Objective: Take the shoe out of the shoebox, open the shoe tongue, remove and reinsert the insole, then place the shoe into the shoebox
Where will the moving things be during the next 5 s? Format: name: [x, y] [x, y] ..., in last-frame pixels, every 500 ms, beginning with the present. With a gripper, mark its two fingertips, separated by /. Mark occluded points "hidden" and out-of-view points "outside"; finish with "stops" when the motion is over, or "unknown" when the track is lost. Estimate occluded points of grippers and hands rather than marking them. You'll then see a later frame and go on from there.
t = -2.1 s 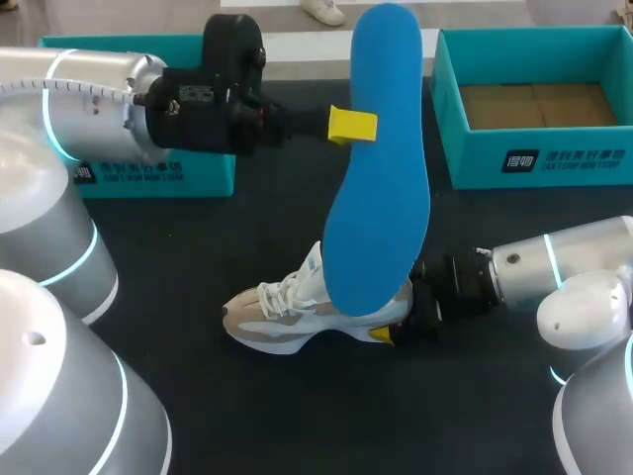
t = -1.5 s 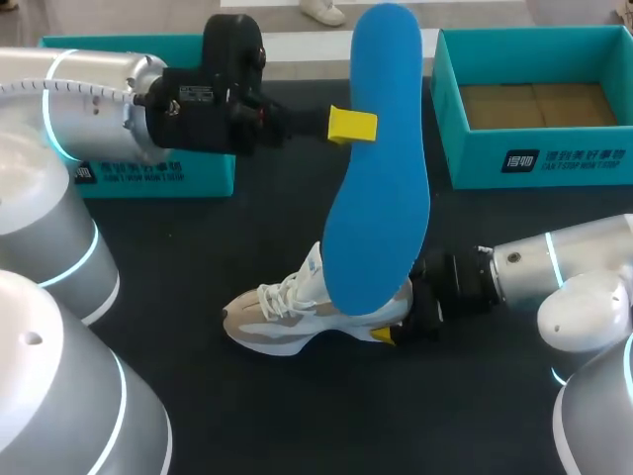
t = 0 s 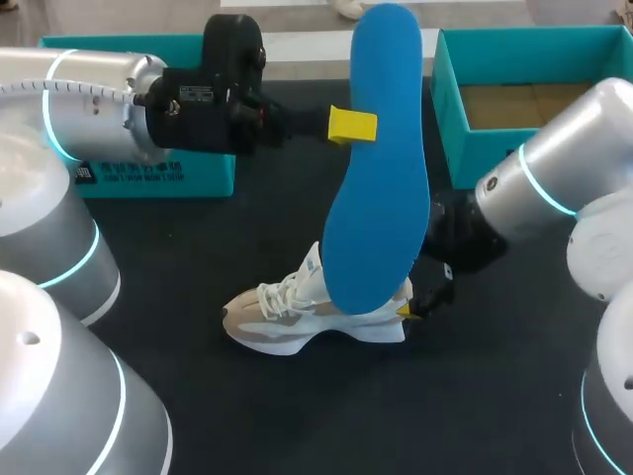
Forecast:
white and beige sneaker: [318, 307] [318, 307] [318, 307] [318, 307] [318, 307] [318, 307] [318, 307] [320, 297] [327, 280] [339, 277] [345, 280]
robot's right gripper: [401, 317]/[399, 270] [395, 300]/[396, 252] [398, 298]/[396, 249] [393, 303]/[392, 255] [375, 284]/[375, 237] [355, 296]/[352, 258] [350, 292]/[350, 284] [353, 286]/[353, 285] [363, 284]/[364, 283] [371, 291]/[372, 290] [378, 294]/[380, 294]

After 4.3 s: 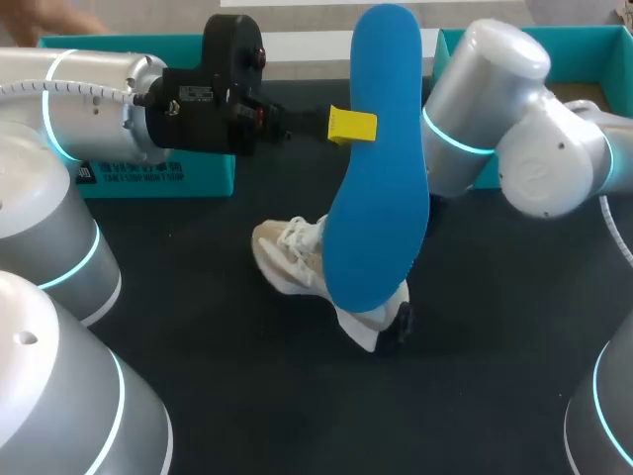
white and beige sneaker: [333, 276] [347, 279] [341, 282] [337, 290] [334, 296] stops
robot's left gripper: [376, 131]/[376, 131] [376, 131]/[376, 131] [376, 132]/[376, 131] [376, 132]/[376, 131] [376, 132]/[376, 131] [376, 132]/[376, 131] [376, 132]/[376, 131] [376, 132]/[376, 131] [376, 132]/[376, 131] [376, 132]/[376, 131] [368, 165]/[368, 165]
robot's right gripper: [368, 280]/[369, 279] [375, 297]/[377, 297] [369, 300]/[371, 300] [359, 314]/[361, 314] [346, 305]/[373, 311] [366, 289]/[405, 300] [364, 247]/[394, 266] [395, 200]/[404, 233] [410, 179]/[412, 218] stops

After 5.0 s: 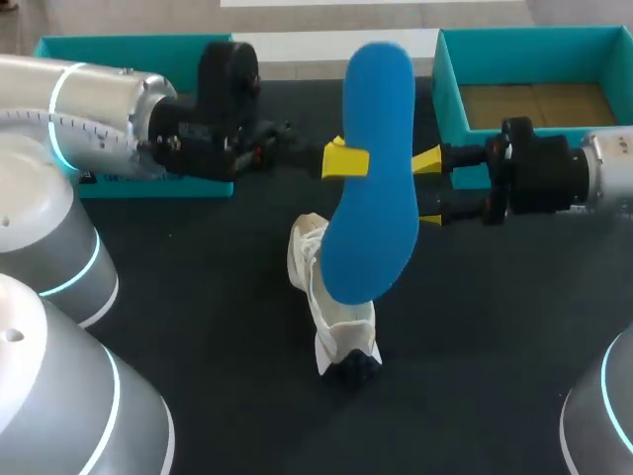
blue and black insole: [373, 177] [348, 177] [348, 188] [339, 204] [329, 224] [326, 224] [321, 226] [321, 225] [343, 222] [363, 219] [372, 217]
robot's left gripper: [368, 165]/[368, 165] [340, 180]/[340, 182] [341, 193]/[341, 196] [331, 205]/[330, 208] [320, 229]/[319, 231] [317, 230]/[316, 233] [308, 236]/[307, 237] [307, 243]/[307, 244] [337, 244]/[337, 245] [363, 235]/[362, 237] [380, 230]/[379, 232]
robot's right gripper: [409, 174]/[413, 214] [409, 174]/[412, 213] [409, 174]/[412, 213] [409, 174]/[412, 213] [409, 174]/[412, 213] [409, 174]/[412, 213] [409, 174]/[413, 213] [409, 173]/[412, 213] [388, 174]/[390, 214] [374, 181]/[375, 203] [369, 194]/[369, 197]

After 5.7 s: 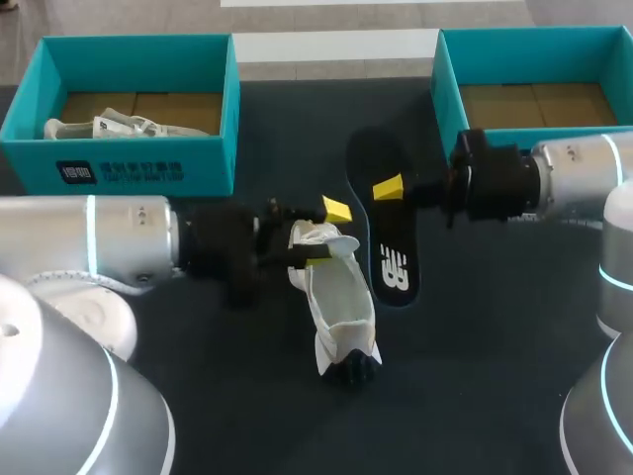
blue and black insole: [386, 215] [382, 221] [379, 222] [376, 223] stops
robot's left gripper: [347, 219]/[331, 253] [332, 186]/[298, 220] [344, 186]/[294, 211] [353, 181]/[296, 212] [376, 161]/[312, 185] [393, 151]/[325, 160] [392, 154]/[325, 151] [399, 148]/[334, 146] [403, 146]/[336, 150] [389, 149]/[323, 160] [365, 161]/[302, 183]
robot's right gripper: [373, 200]/[373, 202] [369, 208]/[369, 210] [366, 210]/[366, 212] [362, 209]/[362, 211] stops

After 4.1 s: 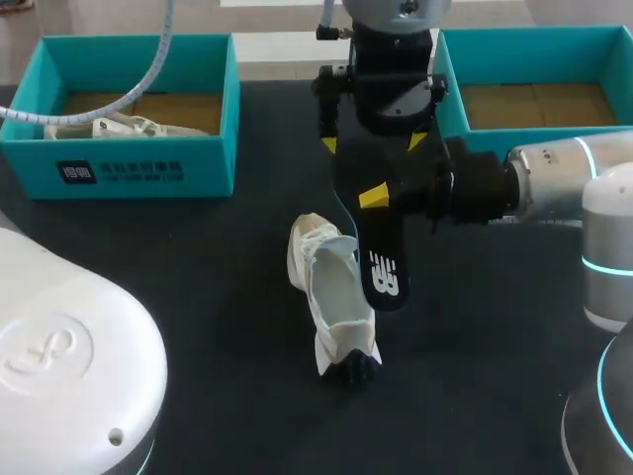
blue and black insole: [373, 223] [373, 222] [374, 222] [378, 226] [381, 230] [379, 230] [378, 230] [373, 230] [365, 230] [360, 231] [357, 233]
robot's left gripper: [403, 147]/[336, 151] [382, 153]/[317, 167] [362, 162]/[301, 185] [354, 167]/[300, 197] [348, 164]/[303, 200] [329, 156]/[297, 198] [329, 163]/[308, 207] [339, 176]/[330, 207] [352, 182]/[348, 202] [366, 185]/[363, 201] [370, 192]/[368, 199]
robot's right gripper: [359, 208]/[360, 210] [358, 208]/[359, 210] [359, 209]/[360, 210] [364, 211]/[364, 213] [370, 211]/[371, 213] [369, 211]/[369, 213] [368, 210]/[368, 212] [365, 210]/[365, 212] [355, 210]/[355, 212] [350, 212]/[350, 214] [347, 213]/[347, 215]

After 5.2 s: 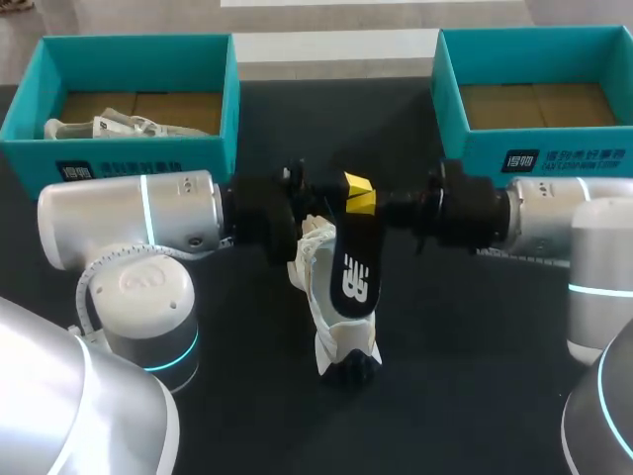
blue and black insole: [356, 233] [355, 235] [355, 237] [346, 236] [328, 238] [323, 238] [322, 239] [311, 239] [297, 271] [294, 308] [294, 316]
robot's left gripper: [370, 192]/[368, 199] [370, 196]/[369, 201] [367, 198]/[367, 201] [363, 196]/[363, 200] [342, 202]/[342, 206] [340, 203]/[340, 207] [339, 204]/[339, 207] [341, 208]/[341, 212] [325, 235]/[325, 239] [326, 276]/[327, 281] [326, 283]/[326, 288]
robot's right gripper: [346, 213]/[346, 215] [345, 214]/[344, 217] [346, 213]/[345, 220] [369, 199]/[370, 237] [398, 187]/[404, 221] [396, 181]/[405, 209] [382, 200]/[397, 199] [393, 212]/[400, 183] [395, 239]/[395, 187] [388, 287]/[384, 231] [391, 295]/[387, 239]

